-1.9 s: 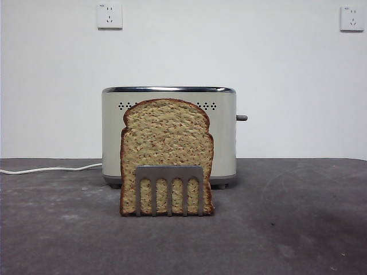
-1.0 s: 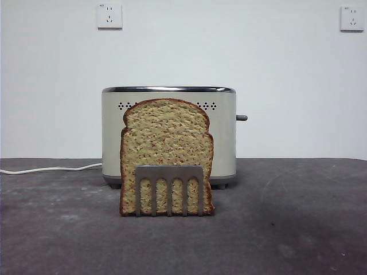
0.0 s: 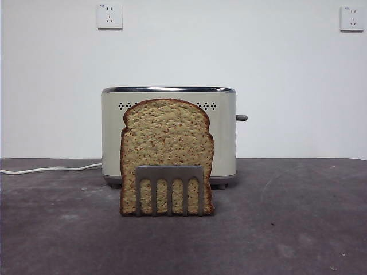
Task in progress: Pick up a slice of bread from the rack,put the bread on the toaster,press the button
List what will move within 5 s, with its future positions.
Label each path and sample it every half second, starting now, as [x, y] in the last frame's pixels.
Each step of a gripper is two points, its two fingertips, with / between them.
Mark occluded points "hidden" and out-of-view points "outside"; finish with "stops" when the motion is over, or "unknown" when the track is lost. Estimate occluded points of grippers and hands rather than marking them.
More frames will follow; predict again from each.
slice of bread: [166, 158] [166, 158] [166, 158] [166, 158] [166, 158] [164, 155] [174, 59] [173, 14] [167, 46] [169, 71] [171, 94]
left gripper: outside outside outside [164, 63]/[165, 61] [170, 112]/[170, 105] [170, 121]/[170, 117] outside outside [169, 27]/[169, 26] [172, 48]/[172, 48] [175, 69]/[174, 69]
right gripper: outside outside outside outside outside outside outside outside outside [361, 2]/[364, 4] [321, 24]/[323, 27]

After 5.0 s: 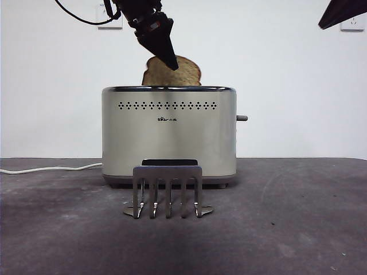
slice of bread: [171, 95] [162, 99] [162, 99] [162, 99] [162, 115] [162, 120] [162, 121] [162, 108] [162, 99] stops
gray toaster lever: [242, 118] [242, 118] [242, 118] [242, 118] [242, 134] [242, 142] [242, 142] [242, 128] [242, 118] stops
left gripper: [175, 69]/[174, 69] [171, 29]/[162, 25] outside outside outside outside outside outside outside outside outside
right gripper: [319, 25]/[322, 28] [282, 41]/[284, 45] [254, 82]/[256, 84] [241, 99]/[242, 102] [238, 125]/[240, 128] [238, 135]/[240, 138] [240, 135]/[242, 138] outside outside outside outside

